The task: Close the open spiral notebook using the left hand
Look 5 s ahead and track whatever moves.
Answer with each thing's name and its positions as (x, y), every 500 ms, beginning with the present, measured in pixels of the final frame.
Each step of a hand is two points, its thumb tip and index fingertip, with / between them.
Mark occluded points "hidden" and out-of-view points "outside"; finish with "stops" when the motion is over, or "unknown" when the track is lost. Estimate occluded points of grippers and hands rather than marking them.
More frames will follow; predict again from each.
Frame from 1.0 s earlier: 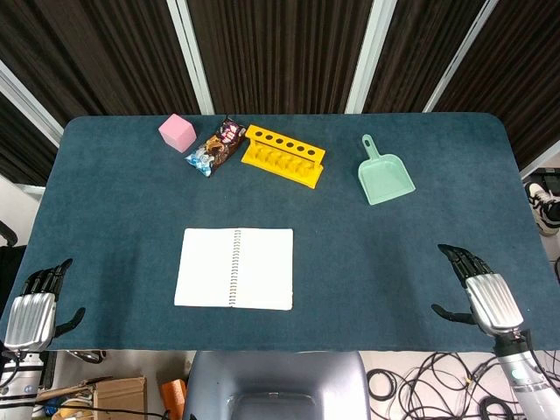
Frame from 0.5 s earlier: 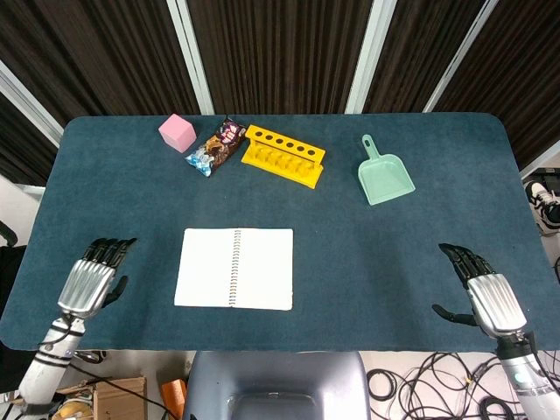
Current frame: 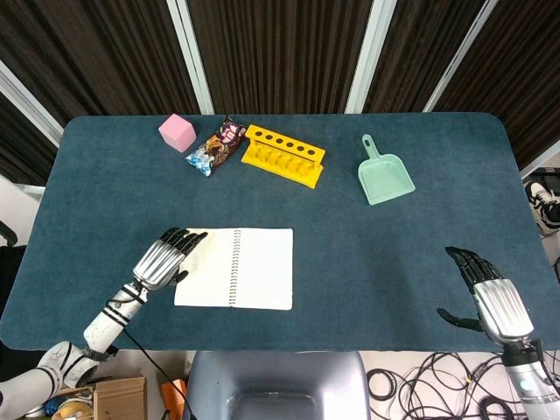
spiral notebook with tan cover: (235, 268) (235, 268) (235, 268) (250, 270) (270, 273) (273, 273) (253, 271) (226, 263) (233, 261) stops
left robot hand: (186, 272)/(207, 234) (180, 265)/(199, 227) (180, 262)/(200, 224) (196, 262)/(218, 228) (216, 268)/(240, 243) (226, 274)/(249, 258) (210, 272)/(227, 260) (196, 259)/(215, 241) (227, 242)/(250, 215) (255, 241)/(274, 209) (244, 241)/(261, 206)
right robot hand: (437, 310)/(445, 249) (437, 310)/(444, 249) (437, 311)/(444, 249) (439, 310)/(448, 249) (440, 310)/(450, 248) (442, 309)/(453, 248) (443, 308)/(455, 247) stops

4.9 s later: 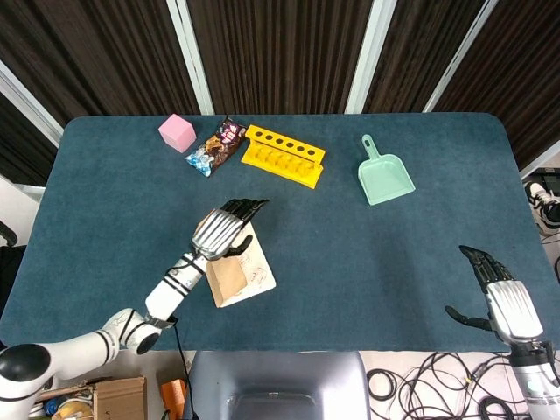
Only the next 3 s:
left robot hand: (251, 236)/(268, 200) (214, 262)/(232, 228) (204, 282)/(223, 250) (225, 289)/(246, 258) (231, 288)/(252, 259) (190, 268)/(202, 231) (95, 280)/(88, 237)

